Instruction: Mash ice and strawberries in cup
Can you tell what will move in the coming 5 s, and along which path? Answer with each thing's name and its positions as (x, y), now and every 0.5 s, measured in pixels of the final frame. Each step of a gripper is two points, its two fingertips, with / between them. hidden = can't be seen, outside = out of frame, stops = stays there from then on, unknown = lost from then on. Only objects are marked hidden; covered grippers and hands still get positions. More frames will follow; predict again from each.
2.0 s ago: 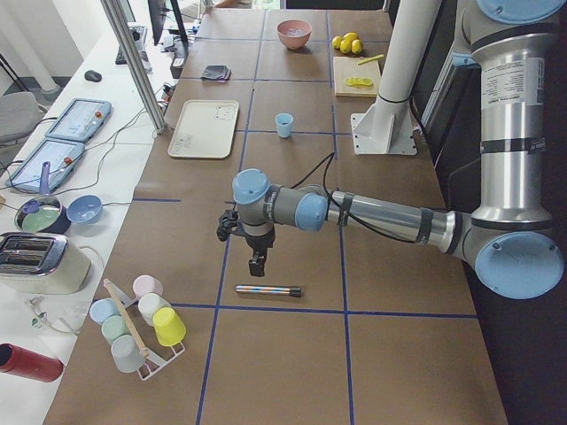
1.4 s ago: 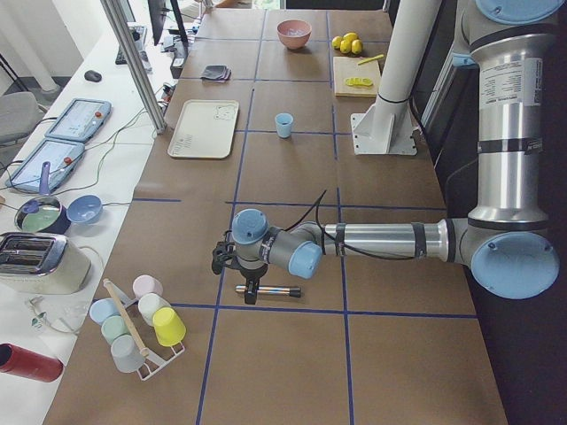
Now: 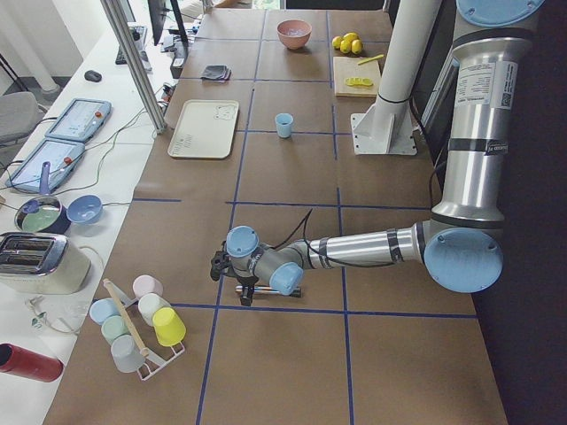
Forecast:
steel muddler with black tip: (268, 290) (265, 284) (261, 276) (231, 208) (211, 165) hidden (275, 85) (279, 91) (283, 97) (279, 93) (275, 89)
robot's left gripper: (250, 301)/(255, 277) (252, 294)/(255, 283) (245, 277)/(247, 270) (208, 208)/(213, 202) (199, 138)/(205, 133) (224, 84)/(232, 81) (260, 70)/(267, 68) (280, 79)/(287, 77) (280, 86)/(286, 85) (278, 92)/(284, 91) (276, 89)/(282, 88)

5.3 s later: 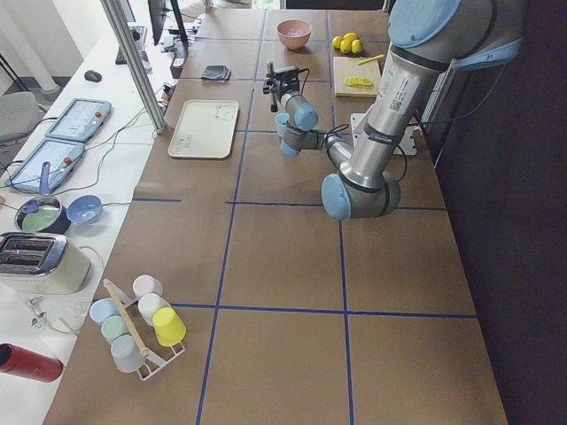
steel muddler with black tip: (272, 87) (268, 82) (263, 100) (257, 121) (257, 158) (259, 204) (262, 250) (264, 267) (266, 276) (271, 278) (272, 283)
robot's left gripper: (268, 77)/(275, 75) (262, 69)/(268, 67) (257, 81)/(263, 79) (247, 110)/(252, 108) (230, 148)/(234, 144) (231, 201)/(234, 195) (244, 255)/(245, 247) (241, 281)/(242, 273) (250, 279)/(251, 272) (256, 280)/(257, 273) (256, 288)/(259, 273)

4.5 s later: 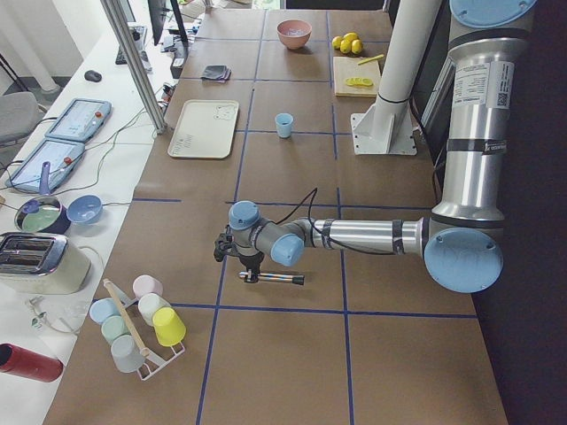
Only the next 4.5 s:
robot's left gripper: (255, 280)/(257, 273) (256, 288)/(259, 274) (248, 286)/(255, 262) (232, 291)/(241, 263) (242, 295)/(249, 264) (235, 301)/(245, 270) (234, 304)/(245, 272) (234, 304)/(245, 273) (237, 305)/(247, 274) (240, 306)/(250, 275)

